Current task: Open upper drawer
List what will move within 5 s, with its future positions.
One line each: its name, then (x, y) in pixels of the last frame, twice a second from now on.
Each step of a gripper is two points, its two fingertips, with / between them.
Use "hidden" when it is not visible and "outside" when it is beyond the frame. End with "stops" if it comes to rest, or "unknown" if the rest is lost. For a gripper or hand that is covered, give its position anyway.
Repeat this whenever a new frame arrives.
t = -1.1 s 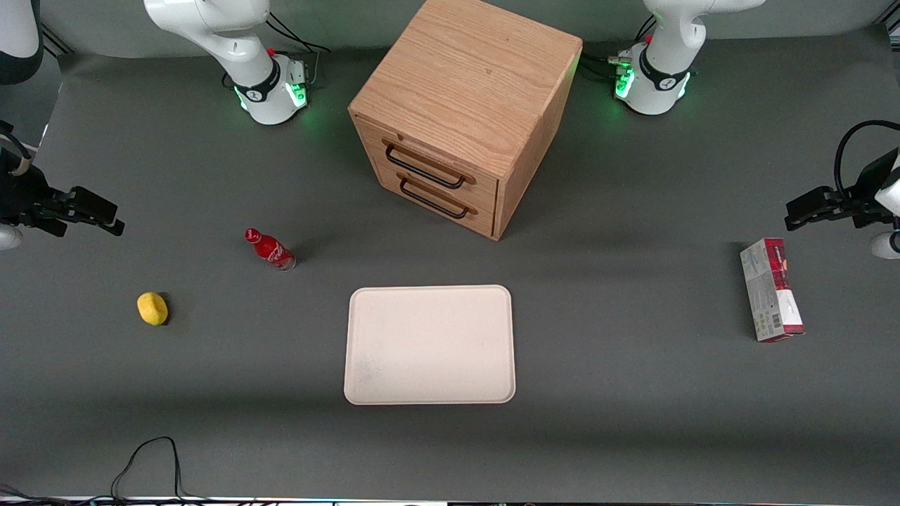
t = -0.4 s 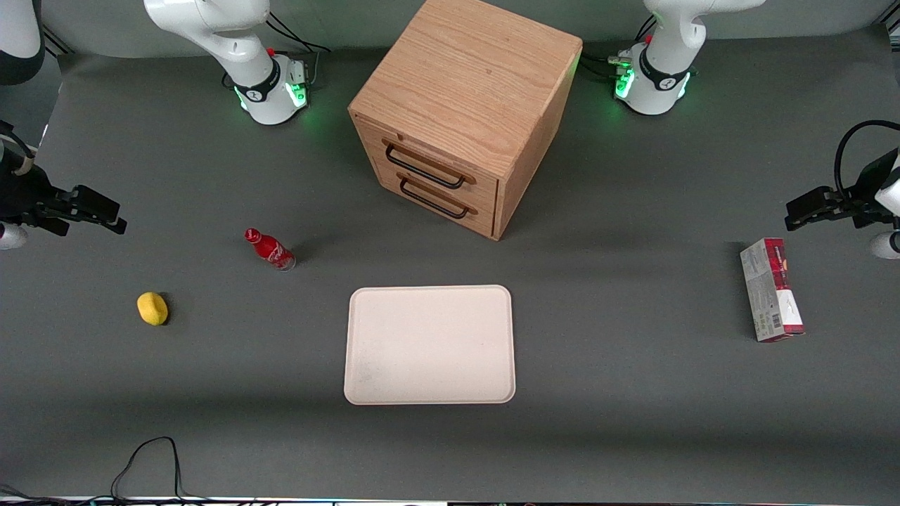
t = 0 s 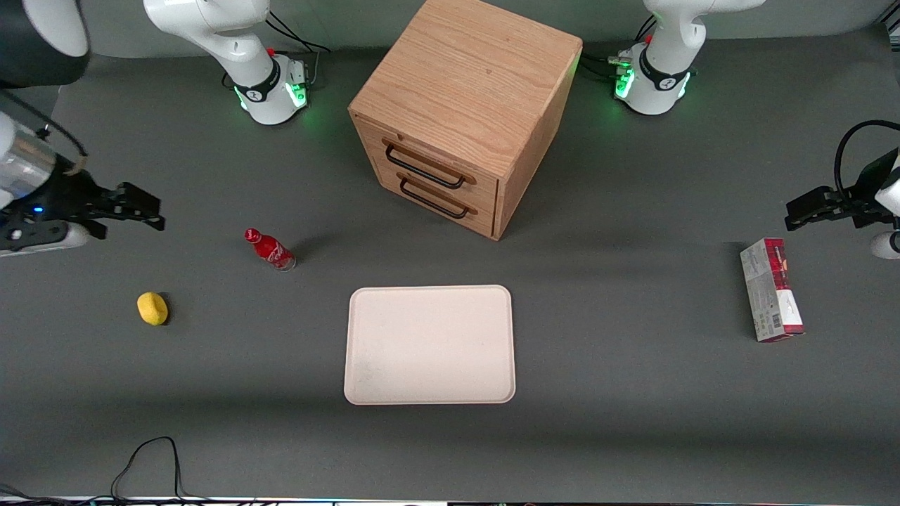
wooden upper drawer with black handle: (453, 119) (453, 119) (453, 119) (453, 119) (453, 119) (453, 119) (453, 119) (453, 119) (453, 119) (452, 122) (444, 137)
gripper: (110, 234)/(164, 226) (224, 227)/(276, 204) (322, 196)/(366, 165) (375, 178)/(408, 142) (392, 178)/(420, 138) (395, 181)/(422, 141) (400, 198)/(425, 161) (400, 205)/(424, 169) (401, 210)/(424, 174) (400, 216)/(423, 180) (384, 234)/(408, 198)

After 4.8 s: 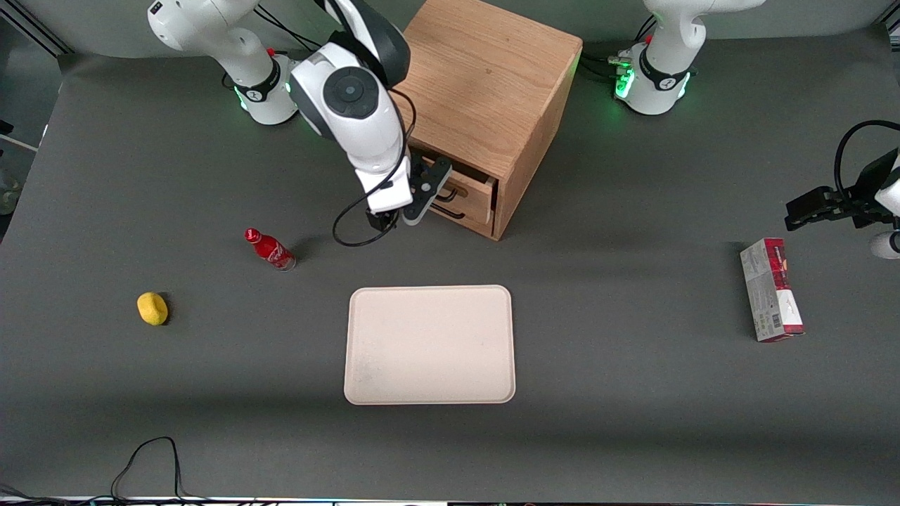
wooden upper drawer with black handle: (449, 128) (433, 156) (422, 176) (410, 196) (403, 210) stops
gripper: (393, 224)/(416, 188) (371, 252)/(396, 215) (357, 276)/(383, 239) (336, 299)/(365, 262) (323, 311)/(352, 275) (319, 317)/(348, 281) (318, 319)/(347, 282) (306, 316)/(338, 276) (253, 293)/(297, 257) (153, 269)/(210, 254) (77, 266)/(133, 262)

